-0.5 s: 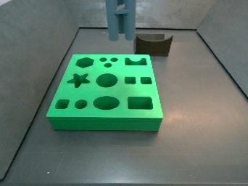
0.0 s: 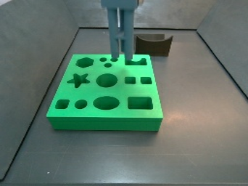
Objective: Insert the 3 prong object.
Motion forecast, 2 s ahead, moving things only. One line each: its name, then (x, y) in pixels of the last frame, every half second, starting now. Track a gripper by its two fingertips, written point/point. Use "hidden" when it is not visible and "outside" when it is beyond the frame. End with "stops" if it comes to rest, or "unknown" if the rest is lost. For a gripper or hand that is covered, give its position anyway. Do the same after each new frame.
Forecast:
blue three-prong peg: (121, 22) (117, 25) (112, 27) (107, 31) (106, 33)
robot gripper: (141, 4)/(101, 3) (133, 12)/(99, 9) (127, 20)/(98, 14) (117, 26)/(97, 18) (113, 33)/(99, 22)

